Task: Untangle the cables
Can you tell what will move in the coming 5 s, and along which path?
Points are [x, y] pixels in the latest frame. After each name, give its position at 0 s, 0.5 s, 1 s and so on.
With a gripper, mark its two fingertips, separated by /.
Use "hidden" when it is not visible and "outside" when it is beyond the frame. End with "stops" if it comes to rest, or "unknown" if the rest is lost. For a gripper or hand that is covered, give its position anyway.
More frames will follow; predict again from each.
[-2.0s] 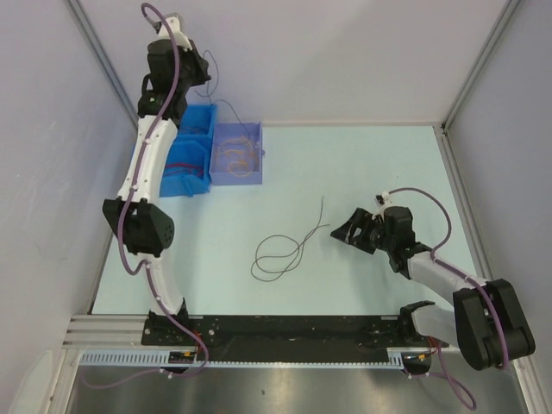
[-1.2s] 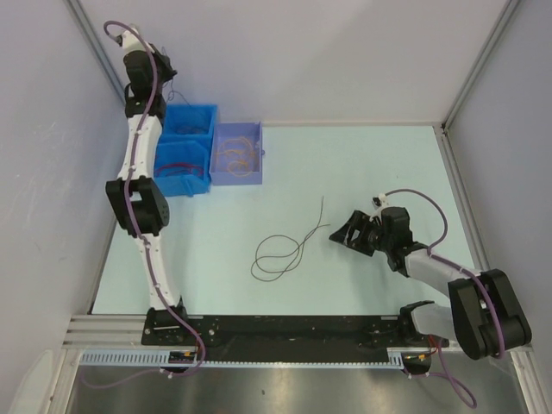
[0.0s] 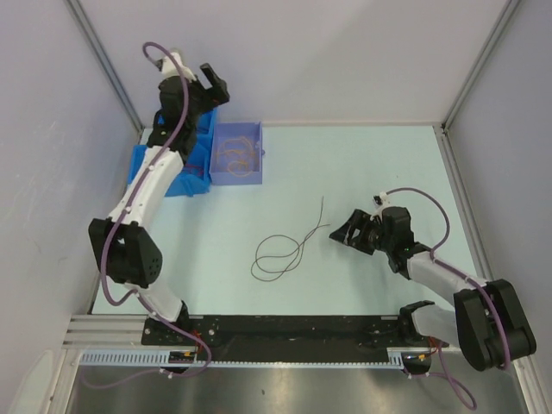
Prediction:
thin dark purple cable: [288, 250] [288, 250] [288, 250] [288, 250] [289, 249] [293, 235] [298, 220] [301, 194] [309, 213] [310, 205] [308, 204]
robot's left gripper: [196, 94]/[223, 83] [251, 178]/[277, 180] [242, 226]/[265, 230] [257, 251]/[277, 260] [263, 251]/[278, 259] [270, 255]/[270, 255] [288, 207]/[288, 207] [300, 167]/[300, 167] [308, 191]/[308, 191] [312, 184]/[312, 184] [307, 180]/[307, 180]
robot's right gripper: [331, 235]/[346, 241] [336, 234]/[353, 241] [339, 237]/[356, 245] [342, 241]/[360, 249] [343, 242]/[361, 250] [343, 243]/[360, 251] [341, 237]/[359, 244] [342, 224]/[359, 228] [337, 223]/[351, 218] [320, 225]/[334, 211] [293, 244]/[316, 225]

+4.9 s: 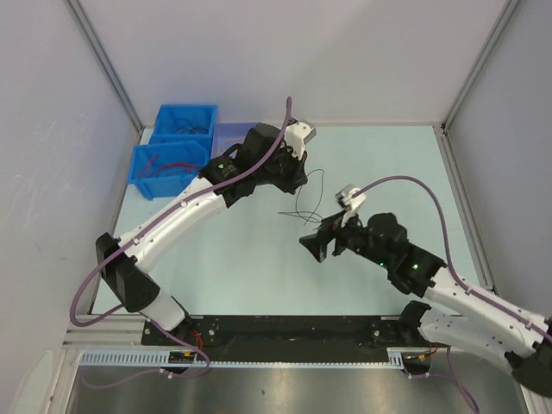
thin dark purple cable: [307, 204] [309, 205] [303, 202] [302, 199] [302, 198] [303, 198] [303, 204] [303, 216] [325, 198] [315, 200] [275, 152]
robot's left gripper: [307, 181]/[307, 181] [307, 182]/[307, 182] [302, 176]/[302, 176] [302, 176]/[302, 176] [304, 177]/[304, 177] [304, 176]/[304, 176] [306, 178]/[306, 178] [280, 173]/[305, 187] [216, 191]/[247, 201] [192, 221]/[223, 229] [181, 223]/[212, 229]
robot's right gripper: [301, 238]/[321, 221] [298, 230]/[324, 213] [297, 235]/[322, 217] [295, 224]/[321, 206] [292, 220]/[307, 207] [297, 217]/[301, 214] [297, 217]/[297, 217] [303, 204]/[303, 204] [310, 186]/[310, 186] [287, 148]/[287, 148] [233, 72]/[233, 72]

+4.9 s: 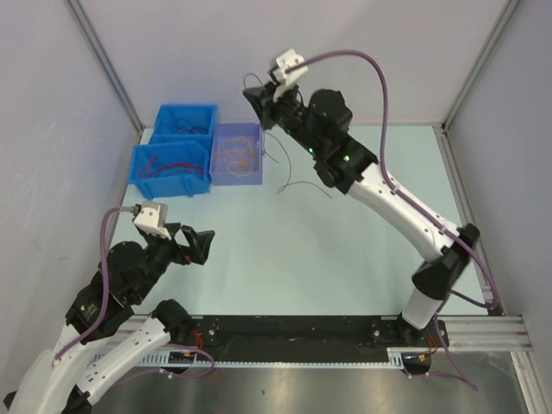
thin dark purple cable: [279, 153] [258, 148] [245, 145] [242, 157] [242, 161] [244, 166] [246, 171] stops
robot's right gripper: [245, 90]/[245, 90] [214, 58]/[214, 58] [219, 83]/[219, 83] [225, 116]/[225, 116] [236, 135]/[236, 135] [234, 141]/[245, 137] [260, 146]/[273, 145] [270, 157]/[291, 156] [268, 161]/[286, 160] [268, 160]/[282, 160] [273, 160]/[273, 160]

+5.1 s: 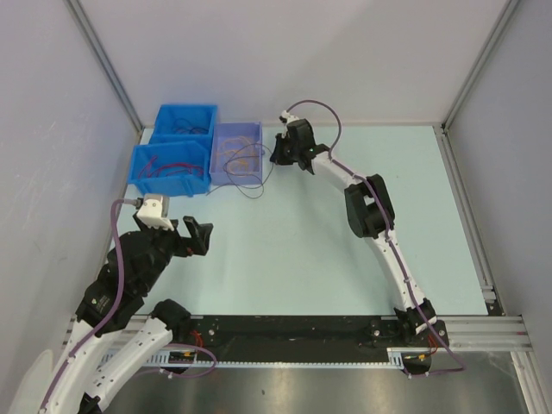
thin dark purple cable: [246, 170] [244, 167] [234, 156] [233, 143] [236, 140] [239, 139] [237, 150] [235, 158] stops
robot's right gripper: [272, 160]/[272, 160] [267, 150]/[267, 150] [248, 130]/[248, 130] [253, 103]/[253, 103] [264, 80]/[264, 80] [261, 102]/[261, 102] [260, 123]/[260, 123] [247, 131]/[265, 130] [249, 142]/[268, 141] [248, 165]/[261, 163] [243, 179]/[253, 177]

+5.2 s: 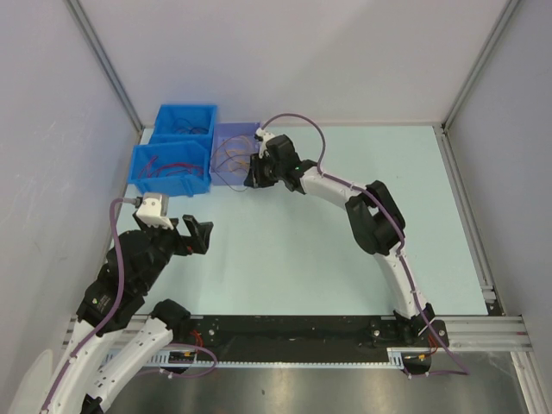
thin dark purple cable: [234, 161] [236, 152] [237, 146] [236, 146] [238, 149] stops
robot's left gripper: [179, 219]/[211, 222] [179, 219]/[211, 222] [179, 219]/[211, 222] [179, 219]/[210, 221] [179, 219]/[210, 221] [179, 218]/[210, 220] [186, 218]/[218, 219] [183, 216]/[214, 209] [156, 221]/[185, 211] [169, 206]/[197, 201] [170, 205]/[199, 202]
robot's right gripper: [246, 183]/[252, 182] [249, 170]/[249, 170] [248, 134]/[248, 134] [252, 153]/[252, 153] [251, 150]/[265, 148] [268, 138]/[285, 136] [307, 164]/[325, 163] [339, 191]/[361, 194] [341, 196]/[369, 201] [358, 194]/[388, 199] [385, 197]/[414, 203]

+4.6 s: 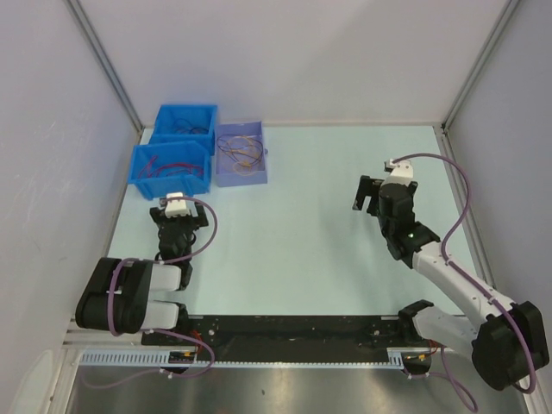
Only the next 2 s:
robot's right gripper: [361, 191]/[391, 195] [388, 201]/[417, 207] [381, 208]/[408, 210] [382, 203]/[409, 206] [382, 203]/[409, 206]

